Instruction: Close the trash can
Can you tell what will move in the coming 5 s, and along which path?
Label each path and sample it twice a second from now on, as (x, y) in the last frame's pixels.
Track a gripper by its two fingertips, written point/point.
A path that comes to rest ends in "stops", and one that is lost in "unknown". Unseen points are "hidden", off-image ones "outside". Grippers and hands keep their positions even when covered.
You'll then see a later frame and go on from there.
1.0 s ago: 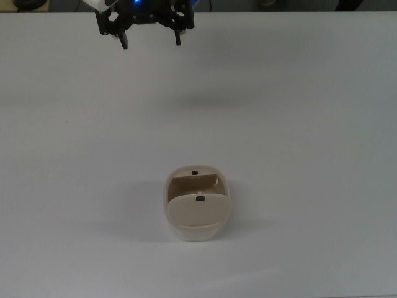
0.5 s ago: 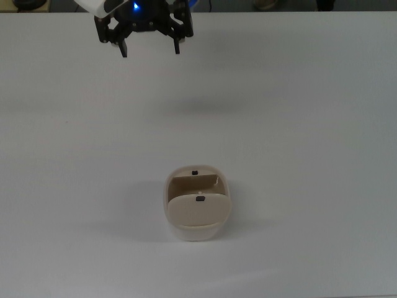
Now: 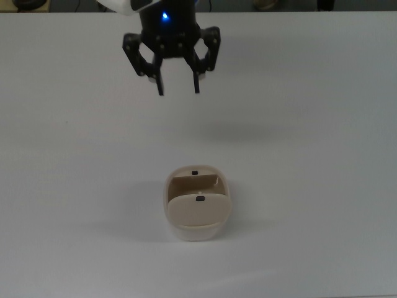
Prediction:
gripper: (164, 94)/(197, 92) (204, 173)/(209, 172) (214, 204)/(214, 204) (203, 208)/(204, 208) (197, 196)/(197, 196) (184, 179)/(185, 179) (175, 156)/(188, 157) (148, 104)/(187, 107) (123, 76)/(170, 80) (121, 72)/(167, 78) (126, 72)/(172, 76)

